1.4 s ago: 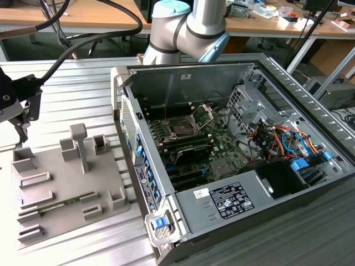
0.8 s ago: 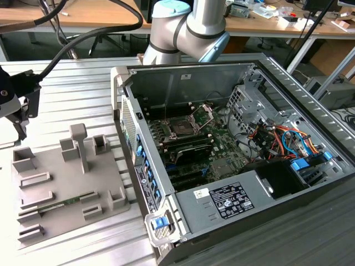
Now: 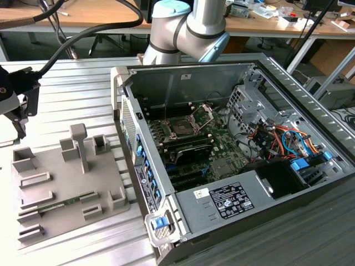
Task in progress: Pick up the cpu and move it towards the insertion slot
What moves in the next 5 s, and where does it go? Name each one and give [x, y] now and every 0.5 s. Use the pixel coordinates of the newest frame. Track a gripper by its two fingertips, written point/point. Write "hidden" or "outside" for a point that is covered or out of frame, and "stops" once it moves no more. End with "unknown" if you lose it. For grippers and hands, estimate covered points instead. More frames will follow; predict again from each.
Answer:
square silver CPU: [0, 134] [0, 132] [0, 131] [0, 130] [0, 129] [0, 128] [0, 128] [0, 127] [0, 127] [3, 127] [8, 126]
gripper: [19, 132]/outside [18, 131]/outside [17, 130]/outside [17, 129]/outside [16, 127]/outside [15, 126]/outside [15, 125]/outside [15, 125]/outside [16, 125]/outside [21, 124]/outside [26, 123]/outside

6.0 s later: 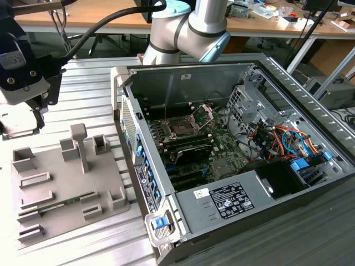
square silver CPU: [19, 125] [23, 124] [28, 123] [32, 123] [37, 122] [41, 121] [46, 121] [51, 120] [56, 119] [61, 119] [66, 118]
gripper: [37, 122]/[1, 129] [42, 121]/[6, 129] [46, 121]/[11, 128] [50, 120]/[15, 127] [55, 120]/[20, 127] [58, 119]/[24, 126] [62, 119]/[29, 126] [67, 118]/[34, 125] [73, 117]/[40, 124] [78, 117]/[46, 123] [83, 116]/[52, 123]

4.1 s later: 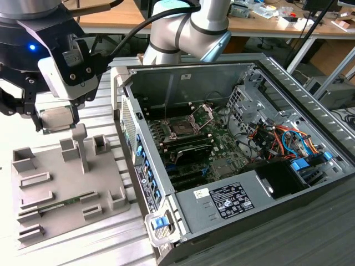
square silver CPU: [57, 119] [62, 119] [67, 118] [71, 117] [76, 117] [81, 116] [84, 115] [88, 115] [92, 115] [96, 114] [101, 114]
gripper: [73, 117]/[41, 124] [79, 117]/[47, 123] [83, 116]/[52, 123] [87, 116]/[56, 122] [92, 115]/[62, 121] [95, 115]/[65, 121] [98, 114]/[69, 120] [102, 114]/[73, 120] [105, 113]/[76, 119] [110, 113]/[82, 119] [114, 112]/[86, 118]

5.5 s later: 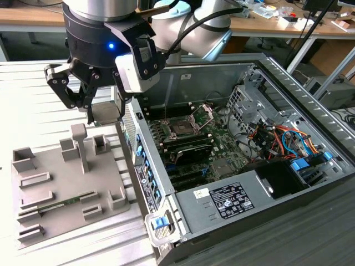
square silver CPU: [106, 112] [110, 112] [113, 112] [117, 111] [121, 111] [125, 110] [129, 110] [132, 109] [136, 109] [139, 109] [143, 108]
gripper: [119, 112]/[92, 117] [122, 111]/[95, 117] [126, 111]/[100, 116] [129, 110]/[103, 116] [133, 110]/[107, 116] [136, 109]/[110, 115] [139, 109]/[114, 115] [143, 109]/[118, 114] [146, 108]/[121, 114] [149, 108]/[125, 113] [153, 107]/[129, 113]

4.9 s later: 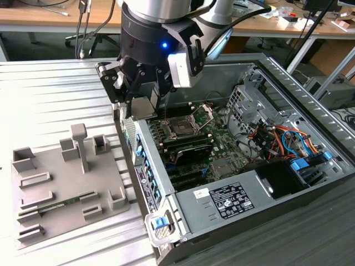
square silver CPU: [143, 108] [145, 108] [149, 107] [152, 107] [155, 107] [157, 106] [160, 106] [163, 106] [165, 105] [169, 105] [172, 105]
gripper: [151, 107]/[127, 113] [155, 107]/[131, 112] [159, 107]/[135, 112] [161, 106]/[138, 111] [164, 106]/[141, 111] [167, 106]/[144, 111] [169, 105]/[147, 110] [171, 105]/[149, 110] [174, 105]/[152, 110] [177, 104]/[155, 109] [180, 104]/[159, 109]

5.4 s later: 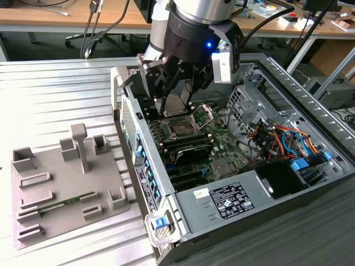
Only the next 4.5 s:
square silver CPU: [174, 104] [176, 104] [179, 104] [181, 104] [184, 103] [186, 103] [188, 103] [190, 103] [194, 102] [195, 102]
gripper: [182, 104]/[161, 108] [186, 103]/[165, 108] [188, 103]/[167, 108] [190, 103]/[169, 107] [192, 102]/[172, 107] [194, 102]/[174, 107] [196, 102]/[176, 106] [199, 102]/[179, 106] [201, 101]/[181, 106] [203, 101]/[184, 105]

